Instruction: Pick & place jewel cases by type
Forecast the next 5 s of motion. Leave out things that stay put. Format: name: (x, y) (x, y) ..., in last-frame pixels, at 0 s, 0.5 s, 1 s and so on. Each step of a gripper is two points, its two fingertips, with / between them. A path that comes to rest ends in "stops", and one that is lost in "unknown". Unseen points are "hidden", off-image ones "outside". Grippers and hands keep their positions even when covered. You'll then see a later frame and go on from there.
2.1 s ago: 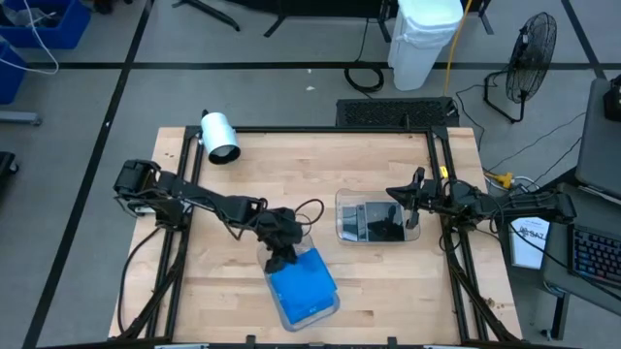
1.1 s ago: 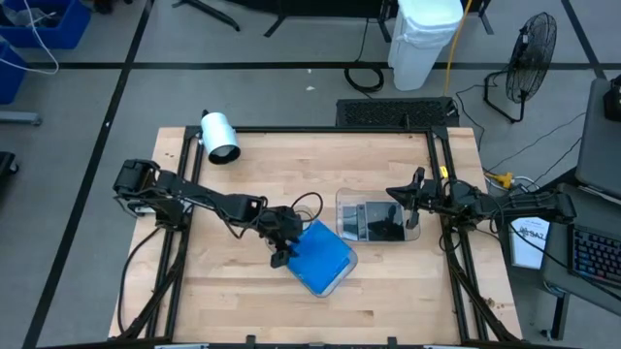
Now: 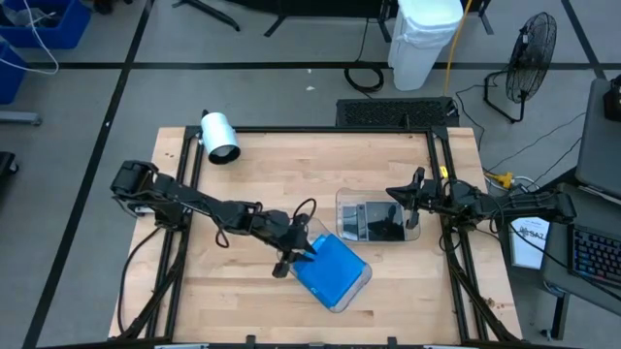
blue jewel case: (331, 269) (331, 269) (331, 269) (331, 269) (330, 269) (330, 270) (329, 271) (327, 272) (326, 274) (325, 275) (319, 277)
robot's left gripper: (318, 255)/(315, 261) (298, 245)/(297, 245) (248, 216)/(248, 216) (244, 211)/(243, 212) stops
robot's right gripper: (386, 191)/(386, 190) (388, 188)/(388, 187) (388, 184)/(388, 184) (385, 191)/(385, 190) (381, 199)/(381, 199) (379, 224)/(379, 224) (356, 262)/(356, 260) (344, 282)/(345, 272) (352, 264)/(352, 257) (353, 265)/(354, 258) (346, 273)/(347, 266)

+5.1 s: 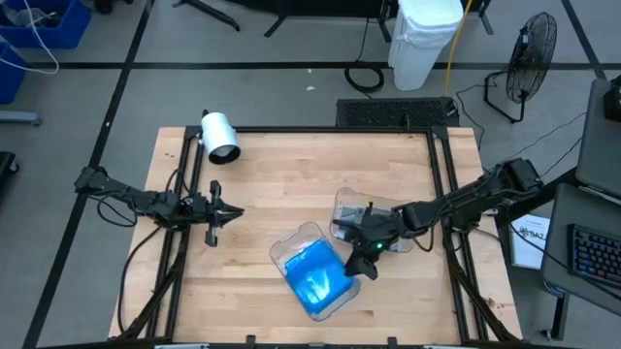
clear plastic tub for blue cases: (315, 271) (315, 271) (310, 275) (304, 278) (301, 282) (315, 284) (316, 294) (315, 297) (317, 295) (326, 287) (333, 283)
blue jewel case: (318, 277) (318, 277) (315, 279) (311, 281) (310, 284) (325, 287) (329, 294) (322, 294) (318, 292) (326, 286) (324, 283)
blue jewel case: (318, 277) (318, 277) (314, 280) (309, 283) (306, 285) (313, 285) (311, 294) (310, 297) (311, 296) (320, 289) (326, 286)
robot's right gripper: (344, 274)/(344, 268) (339, 274)/(339, 269) (336, 272)/(336, 267) (332, 275)/(332, 272) (333, 270)/(332, 269) (352, 276)/(351, 275) (349, 281)/(347, 278) (327, 277)/(324, 272) (331, 271)/(330, 271) (345, 264)/(345, 264) (348, 261)/(348, 261)

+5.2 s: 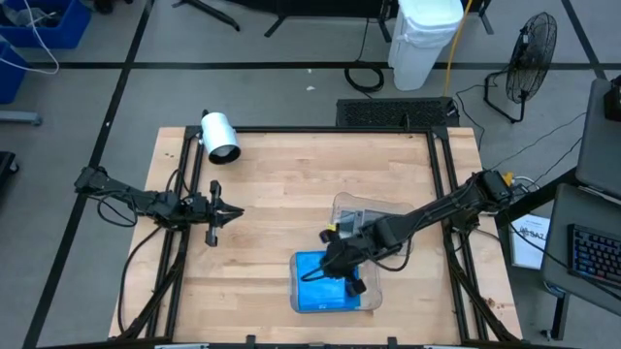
robot's right gripper: (325, 269)/(325, 269) (345, 237)/(345, 237) (343, 250)/(343, 250) (330, 261)/(330, 261) (332, 286)/(332, 286) (334, 282)/(334, 282) (331, 278)/(331, 275) (334, 288)/(327, 273) (337, 295)/(330, 282) (337, 298)/(330, 285) (330, 296)/(330, 295)

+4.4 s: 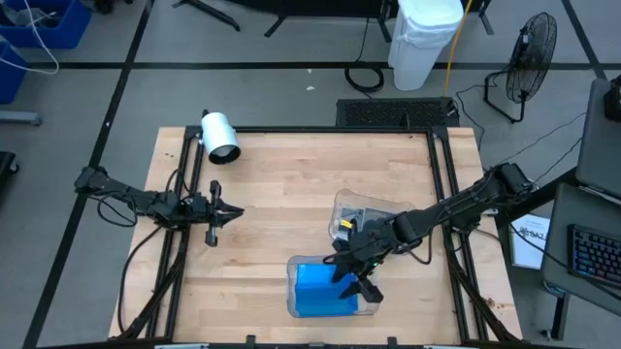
clear plastic tub for blue cases: (333, 286) (331, 290) (328, 294) (327, 297) (326, 297) (326, 298) (327, 302) (329, 306) (329, 307) (326, 306) (320, 303)
blue jewel case: (326, 290) (325, 287) (324, 283) (322, 284) (320, 291) (319, 297) (321, 301) (322, 304) (324, 308) (323, 308) (319, 306)
blue jewel case: (326, 290) (325, 294) (324, 298) (323, 301) (322, 301) (323, 302) (324, 306) (325, 310) (325, 311) (323, 309) (319, 307)
robot's right gripper: (339, 298)/(331, 285) (331, 296)/(329, 292) (330, 281)/(330, 280) (346, 281)/(346, 280) (341, 292)/(341, 291) (336, 302)/(337, 302) (337, 316)/(340, 311) (339, 325)/(347, 314) (354, 307)/(363, 296) (380, 321)/(385, 315) (375, 336)/(375, 336)

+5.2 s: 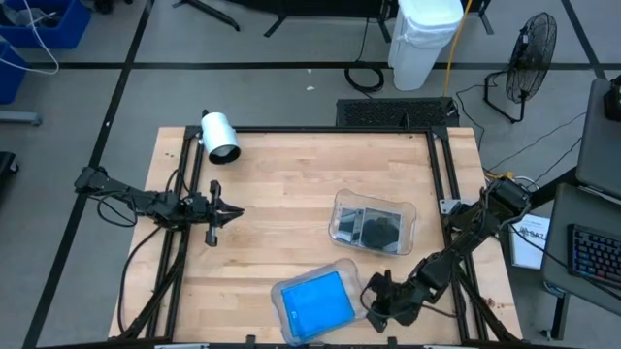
clear plastic tub for blue cases: (318, 302) (291, 285) (285, 283) (285, 283) (280, 283) (262, 271) (257, 269) stops
blue jewel case: (317, 304) (291, 290) (287, 288) (287, 288) (283, 288) (266, 276) (262, 273) stops
blue jewel case: (317, 305) (291, 290) (287, 288) (287, 288) (283, 288) (266, 277) stops
clear plastic tub with black cases: (373, 222) (373, 222) (374, 216) (374, 216) (374, 216) (374, 216) (378, 215) (387, 205) (395, 198) stops
robot's right gripper: (366, 323)/(366, 323) (333, 285)/(333, 284) (311, 250)/(311, 250) (320, 286)/(320, 286) (321, 296)/(321, 296) (290, 257)/(290, 257) (321, 224)/(321, 224) (339, 214)/(339, 214) (352, 181)/(352, 181) (380, 181)/(380, 181) (387, 226)/(387, 226)

